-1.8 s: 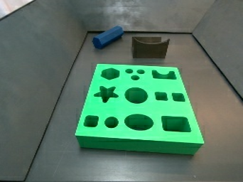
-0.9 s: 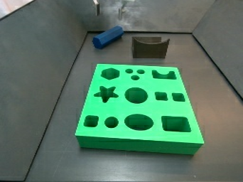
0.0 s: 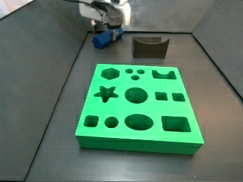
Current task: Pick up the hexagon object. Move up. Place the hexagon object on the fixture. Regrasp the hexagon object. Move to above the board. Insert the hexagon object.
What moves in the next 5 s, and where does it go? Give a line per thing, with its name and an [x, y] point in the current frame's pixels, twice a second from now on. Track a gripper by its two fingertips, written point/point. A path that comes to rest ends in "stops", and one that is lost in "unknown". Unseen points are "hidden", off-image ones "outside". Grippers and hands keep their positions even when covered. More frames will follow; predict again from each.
blue hexagonal peg: [108, 37] [107, 37] [106, 36] [107, 36] [107, 29] [106, 22] [106, 12] [104, 0] [108, 0] [110, 0] hidden
gripper: [114, 39]/[97, 34] [114, 43]/[98, 38] [111, 41]/[103, 39] [112, 40]/[104, 38] [111, 37]/[104, 35] [111, 28]/[103, 26] [111, 17]/[103, 16] [110, 4]/[102, 3] outside outside outside

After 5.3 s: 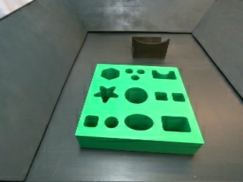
blue hexagonal peg: hidden hidden [150, 1] [151, 6] [152, 17] [152, 30] [152, 34] stops
gripper: outside [151, 4]/[139, 5] [159, 4]/[147, 6] [161, 5]/[149, 6] [157, 24]/[146, 23] [157, 40]/[147, 39] [157, 40]/[147, 40] [166, 31]/[143, 30] [170, 13]/[145, 11] outside outside

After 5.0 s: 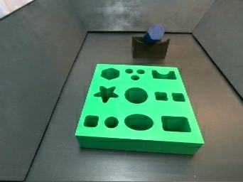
blue hexagonal peg: [153, 35] [152, 35] [152, 35] [152, 35] [152, 35] [152, 35] [152, 35] [152, 35] [155, 27] hidden hidden
gripper: outside outside outside outside outside outside [169, 21]/[143, 21] [166, 38]/[142, 38] [161, 29]/[150, 30] [165, 6]/[153, 6] outside

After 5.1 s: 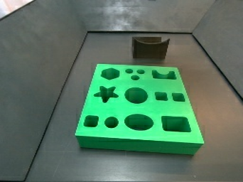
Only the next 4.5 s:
blue hexagonal peg: hidden [146, 0] [126, 1] [122, 2] [117, 3] [115, 16] [114, 37] [112, 41] [110, 46] [109, 48]
gripper: outside outside outside outside outside outside [122, 25]/[107, 19] [121, 38]/[109, 31] [113, 40]/[101, 33] [114, 41]/[102, 34]

